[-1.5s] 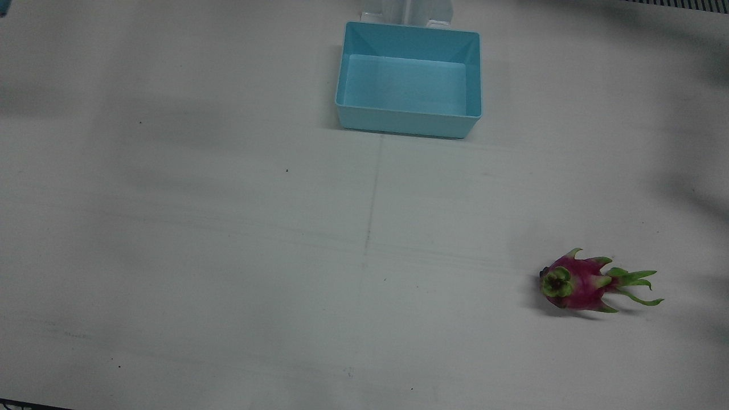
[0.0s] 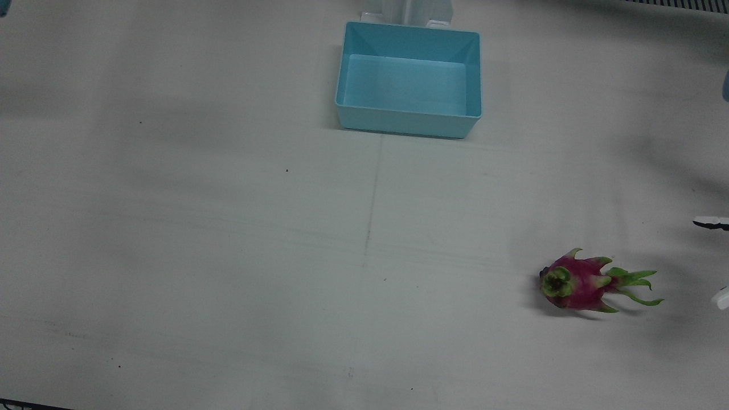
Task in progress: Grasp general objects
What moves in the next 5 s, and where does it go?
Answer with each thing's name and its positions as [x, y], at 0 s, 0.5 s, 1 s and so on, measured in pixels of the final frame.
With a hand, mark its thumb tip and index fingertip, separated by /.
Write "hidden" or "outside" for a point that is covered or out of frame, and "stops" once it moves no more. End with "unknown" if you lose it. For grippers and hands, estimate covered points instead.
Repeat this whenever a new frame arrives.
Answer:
pink dragon fruit: [582, 284] [582, 284] [582, 284] [582, 284] [582, 283] [580, 280] [579, 277] [576, 271] [573, 265] [567, 260] [561, 256]
white five-fingered robot hand: [694, 221]/[713, 301] [638, 224]/[642, 301] [582, 227]/[572, 301] [560, 232]/[542, 301] [551, 236]/[528, 301] [556, 235]/[527, 298] [561, 235]/[525, 294] [565, 237]/[527, 292] [568, 240]/[530, 289] [559, 236]/[530, 287] [551, 232]/[531, 284]

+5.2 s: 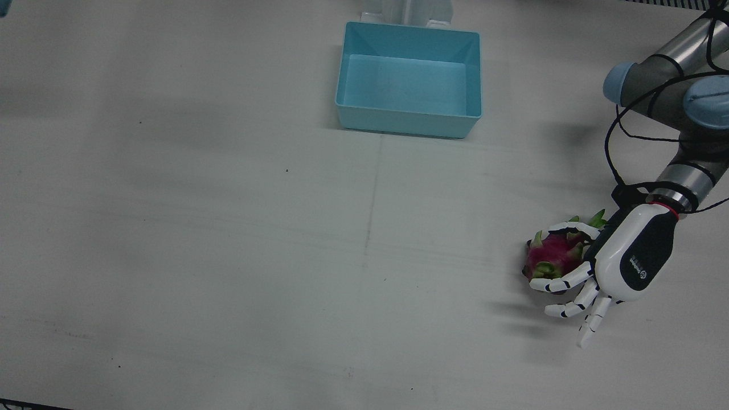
pink dragon fruit: [559, 254] [558, 255] [557, 257] [558, 258] [557, 257] [548, 246] [538, 235] [524, 211] [508, 182] [460, 129] [398, 65]
white five-fingered robot hand: [548, 230]/[531, 284] [548, 222]/[527, 290] [549, 215]/[523, 296] [544, 224]/[522, 288] [537, 234]/[522, 275] [528, 224]/[515, 261] [518, 213]/[508, 247] [504, 189]/[492, 220] [489, 159]/[472, 188] [448, 107]/[425, 131] [395, 44]/[367, 62]

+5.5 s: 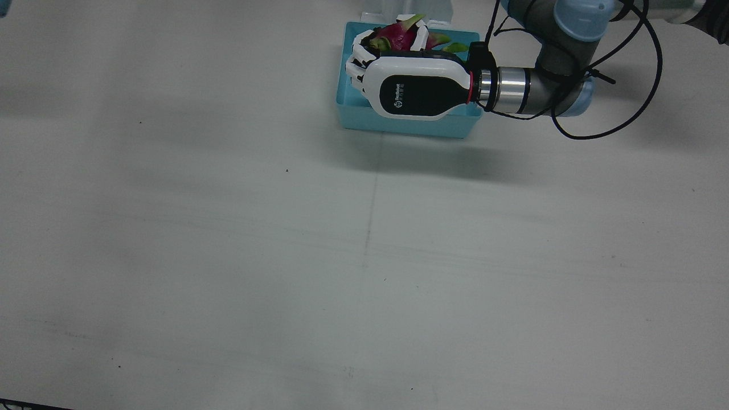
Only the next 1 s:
pink dragon fruit: [400, 40] [399, 53] [398, 65]
white five-fingered robot hand: [398, 18]/[370, 32] [423, 13]/[366, 36] [449, 7]/[361, 41]

